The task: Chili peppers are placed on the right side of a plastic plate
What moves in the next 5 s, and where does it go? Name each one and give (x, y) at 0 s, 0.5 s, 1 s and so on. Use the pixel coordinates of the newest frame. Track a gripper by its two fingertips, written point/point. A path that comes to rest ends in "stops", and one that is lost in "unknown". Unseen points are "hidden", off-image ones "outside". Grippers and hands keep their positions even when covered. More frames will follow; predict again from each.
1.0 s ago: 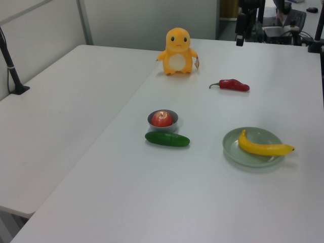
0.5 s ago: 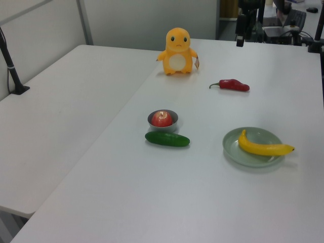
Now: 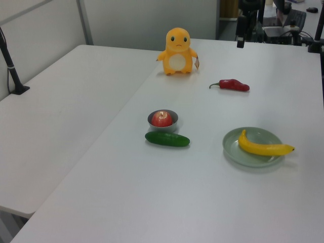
red chili pepper: (232, 85) (232, 85) (232, 85) (232, 85) (232, 85) (232, 85) (232, 84) (233, 72) (246, 54) (264, 68) (262, 107)
gripper: (247, 41)/(240, 48) (241, 47)/(236, 56) (236, 58)/(230, 66) (233, 69)/(226, 78) (233, 76)/(227, 85) (234, 81)/(230, 90) (233, 86)/(231, 90) (232, 74)/(230, 78) (248, 54)/(246, 58) (264, 71)/(263, 73) (263, 108)/(261, 112)

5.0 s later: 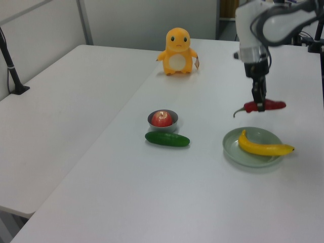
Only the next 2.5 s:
red chili pepper: (263, 106) (259, 121) (255, 127) stops
gripper: (263, 106)/(262, 110) (259, 122)/(257, 127) (258, 124)/(256, 130) (255, 111)/(251, 120) (246, 67)/(239, 75) (243, 43)/(235, 49)

